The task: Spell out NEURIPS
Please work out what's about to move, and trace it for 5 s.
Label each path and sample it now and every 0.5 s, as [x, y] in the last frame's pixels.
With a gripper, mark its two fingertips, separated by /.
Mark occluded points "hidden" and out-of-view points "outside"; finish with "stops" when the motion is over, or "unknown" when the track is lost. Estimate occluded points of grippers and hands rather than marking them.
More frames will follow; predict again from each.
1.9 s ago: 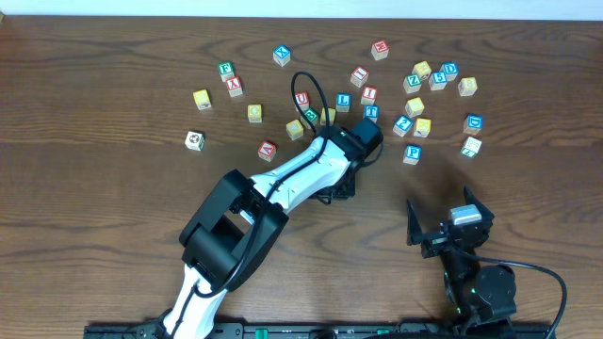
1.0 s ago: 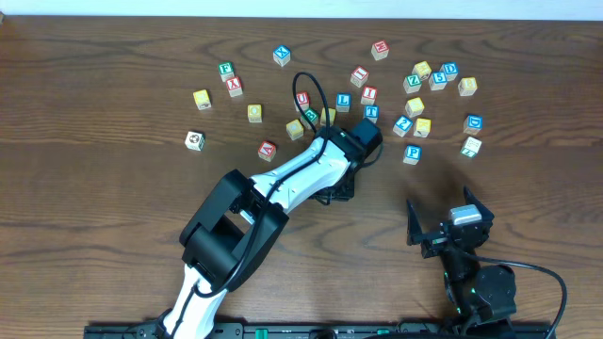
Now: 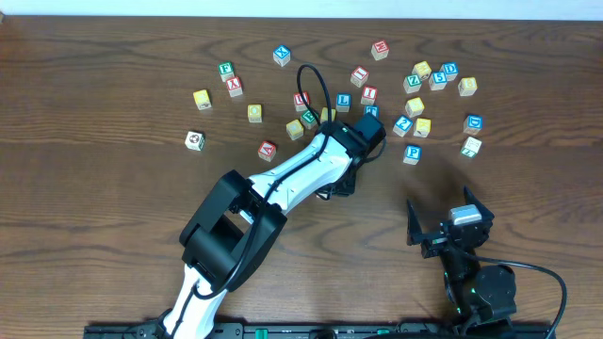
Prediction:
left gripper: [311, 185]/[338, 185] [308, 178]/[335, 178] [308, 175]/[336, 175] [308, 141]/[338, 144] [236, 73]/[236, 98] [229, 82]/[230, 95] stops
right gripper: [408, 199]/[465, 186] [408, 199]/[465, 186] [408, 199]/[465, 186] [408, 199]/[465, 186] [408, 199]/[465, 186] [408, 199]/[465, 186] [408, 199]/[465, 186] [408, 199]/[465, 186] [404, 196]/[463, 177] [382, 144]/[433, 127] [369, 96]/[417, 89]

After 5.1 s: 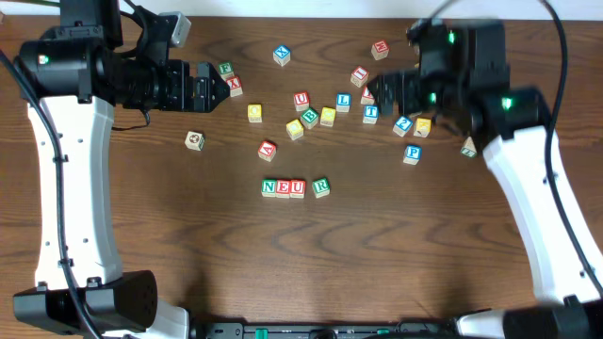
right gripper: [367, 87]/[415, 83] [363, 81]/[412, 83] [359, 75]/[409, 83] [352, 81]/[401, 92] [352, 83]/[400, 95] [355, 83]/[403, 95] [357, 84]/[404, 93] [357, 83]/[404, 91] [351, 87]/[397, 92] [351, 89]/[391, 93] [353, 89]/[389, 93]

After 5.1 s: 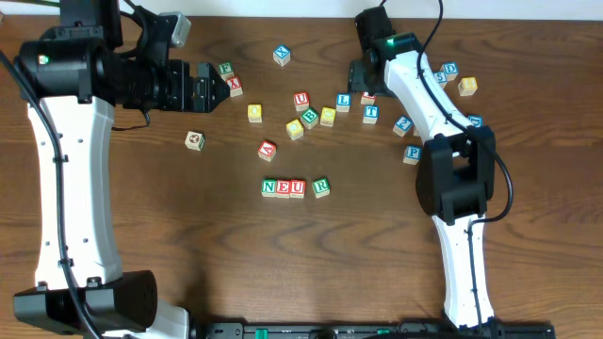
red I block: [368, 95] [368, 95] [368, 95] [368, 95] [368, 95] [368, 95] [368, 95] [368, 95] [368, 95] [368, 95] [376, 86]
right gripper: [353, 89]/[389, 93] [353, 91]/[387, 95] [355, 92]/[385, 96] [356, 94]/[384, 98] [356, 95]/[382, 100] [356, 95]/[382, 100] [356, 95]/[382, 100] [358, 95]/[380, 98] [359, 95]/[379, 97] [360, 94]/[378, 97] [367, 85]/[386, 87]

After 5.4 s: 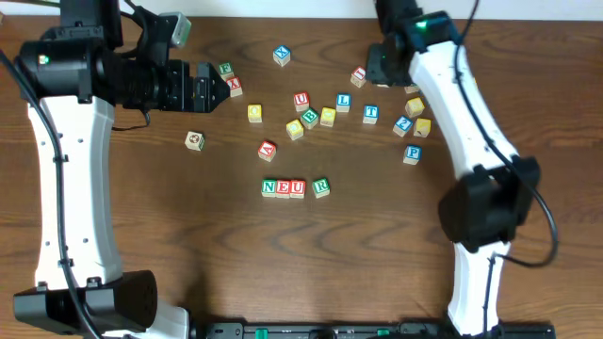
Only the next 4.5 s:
red I block: [383, 78] [369, 114] [355, 150] [343, 181] [339, 189] [332, 192] stops
right gripper: [373, 77]/[392, 79] [360, 112]/[379, 113] [346, 148]/[365, 147] [334, 178]/[351, 177] [331, 186]/[348, 186] [323, 190]/[340, 188] stops

